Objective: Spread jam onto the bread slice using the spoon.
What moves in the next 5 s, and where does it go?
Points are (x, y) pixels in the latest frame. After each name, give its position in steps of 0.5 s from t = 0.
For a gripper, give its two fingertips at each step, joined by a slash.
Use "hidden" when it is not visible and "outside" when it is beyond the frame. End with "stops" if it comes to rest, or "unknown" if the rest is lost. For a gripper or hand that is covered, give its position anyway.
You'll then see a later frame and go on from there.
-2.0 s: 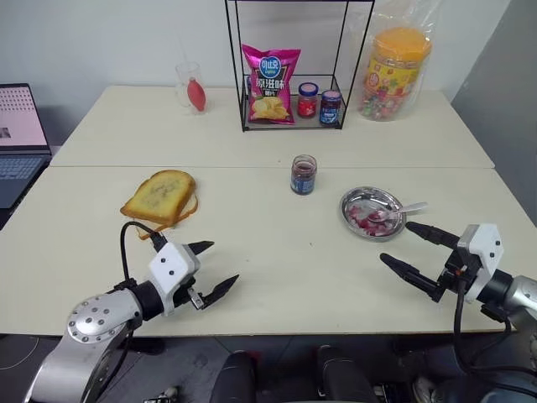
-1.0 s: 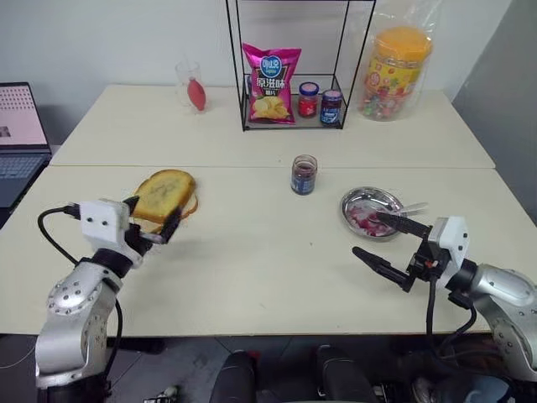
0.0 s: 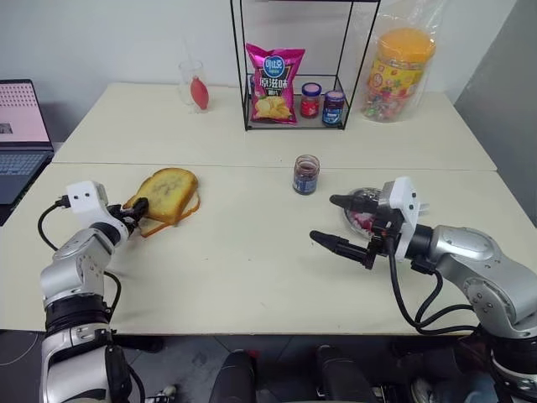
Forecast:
toasted bread slice: (164, 196) (164, 196) (186, 188) (236, 215) (275, 243) (276, 256) stops
left gripper: (134, 211)/(145, 199) (137, 208)/(138, 201) (160, 198)/(161, 192) (206, 221)/(208, 215) (247, 252)/(248, 247) (243, 274)/(244, 269) (244, 240)/(252, 252) (251, 224)/(261, 247) (270, 227)/(278, 252) (281, 231)/(287, 257) (281, 229)/(288, 255)
right gripper: (330, 198)/(310, 233) (327, 196)/(307, 233) (331, 196)/(311, 233) (345, 207)/(326, 243) (348, 243)/(340, 288) (347, 244)/(338, 290) (392, 208)/(367, 239) (435, 186)/(402, 197) (419, 191)/(405, 198) (410, 193)/(407, 198) (415, 193)/(412, 199)

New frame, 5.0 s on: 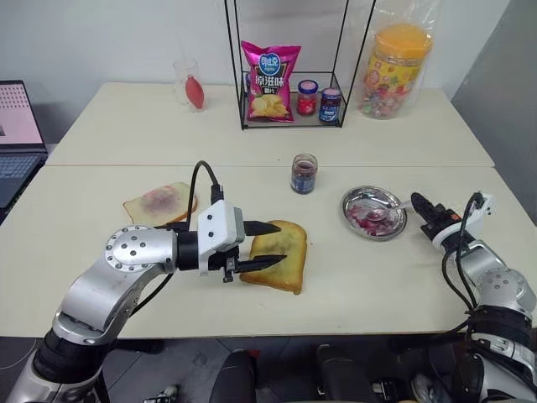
metal spoon: (394, 210) (393, 200) (345, 130) (315, 144) (309, 149) (306, 155) (305, 155) (306, 151) (307, 152) (309, 151) (312, 148)
left gripper: (281, 229)/(288, 255) (276, 224)/(284, 249) (239, 202)/(252, 221) (243, 197)/(255, 215) (242, 198)/(255, 215) (241, 199)/(254, 216) (240, 198)/(253, 215) (240, 195)/(254, 212) (242, 191)/(255, 208) (244, 185)/(257, 202) (243, 181)/(257, 196)
right gripper: (415, 193)/(412, 199) (414, 180)/(411, 185) (363, 94)/(361, 100) (322, 118)/(321, 122) (313, 123)/(312, 127) (309, 130)/(308, 135) (310, 131)/(309, 135) (315, 125)/(314, 130) (318, 127)/(317, 131) (323, 127)/(321, 131) (329, 123)/(327, 127)

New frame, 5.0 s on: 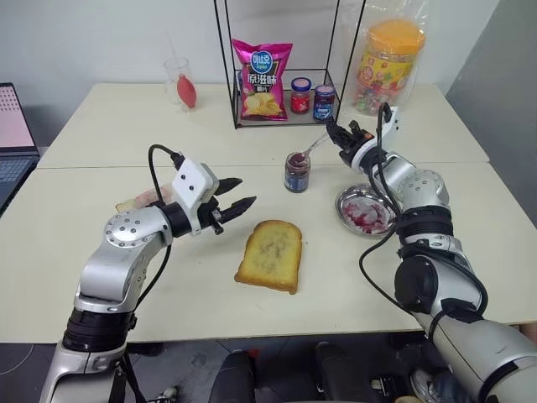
metal spoon: (312, 148) (316, 144) (320, 138) (300, 136) (285, 194) (286, 204) (287, 214) (283, 219) (270, 224) (274, 220) (281, 231)
left gripper: (243, 181)/(257, 196) (243, 177)/(257, 193) (244, 176)/(258, 193) (220, 210)/(234, 227) (213, 240)/(226, 259) (218, 249)/(229, 269) (222, 257)/(232, 279) (226, 262)/(235, 284) (228, 261)/(237, 284) stops
right gripper: (329, 123)/(327, 127) (337, 120)/(335, 125) (341, 113)/(339, 118) (322, 104)/(320, 109) (299, 163)/(298, 168) (292, 176)/(292, 180) (285, 189)/(286, 192) (277, 198)/(278, 202) (263, 207)/(262, 211) (281, 192)/(279, 196) (294, 204)/(292, 208)

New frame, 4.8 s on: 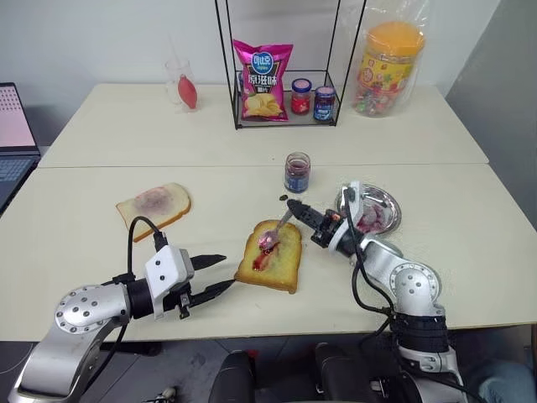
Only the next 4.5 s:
metal spoon: (278, 228) (286, 235) (291, 236) (295, 237) (300, 237) (315, 212) (359, 199) (395, 199) (387, 203) (386, 204)
left gripper: (227, 257)/(236, 280) (227, 259)/(237, 280) (228, 259)/(238, 281) (229, 260)/(238, 282) (230, 260)/(239, 282) (254, 241)/(261, 267) (292, 222)/(298, 249) (320, 210)/(328, 234) (313, 207)/(321, 230) (261, 203)/(273, 228)
right gripper: (289, 200)/(287, 204) (302, 209)/(300, 213) (305, 210)/(303, 214) (307, 211)/(306, 214) (311, 209)/(310, 212) (329, 183)/(328, 187) (379, 174)/(377, 179) (418, 176)/(415, 181) (411, 179)/(405, 185) (418, 185)/(396, 194)

